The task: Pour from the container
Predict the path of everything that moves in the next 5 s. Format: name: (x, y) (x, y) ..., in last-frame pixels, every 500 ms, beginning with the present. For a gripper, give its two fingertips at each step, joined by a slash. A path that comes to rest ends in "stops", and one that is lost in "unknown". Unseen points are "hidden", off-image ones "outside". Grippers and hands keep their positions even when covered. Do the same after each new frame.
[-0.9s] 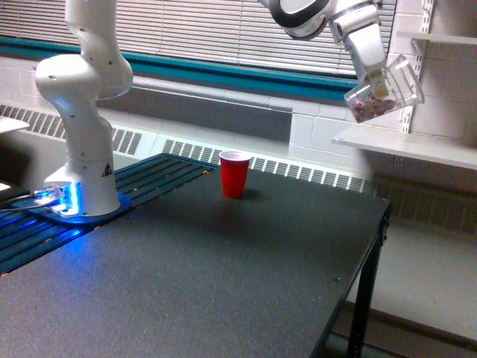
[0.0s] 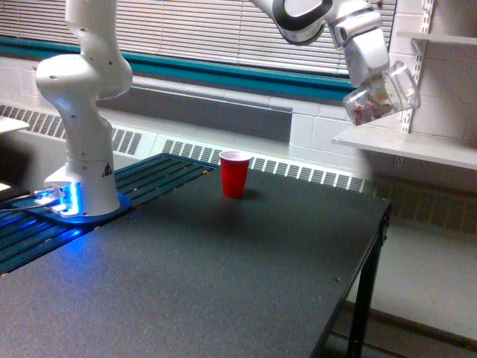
clear plastic container: (382, 94) (364, 98) (340, 95) (311, 105) (288, 111) (268, 119) (257, 123) (246, 124) (235, 126) (226, 126) (220, 128)
pile of small reddish pieces: (368, 112) (350, 113) (326, 109) (300, 119) (278, 123) (257, 129) (246, 132) (236, 133) (226, 135) (217, 135) (211, 136)
gripper: (378, 104)/(377, 105) (361, 107)/(360, 108) (337, 102)/(336, 102) (309, 112)/(307, 113) (286, 120)/(285, 120) (268, 124)/(266, 124) (254, 129)/(252, 130) (249, 126)/(247, 126) (234, 132)/(232, 132) (226, 131)/(224, 131) (219, 134)/(217, 135)

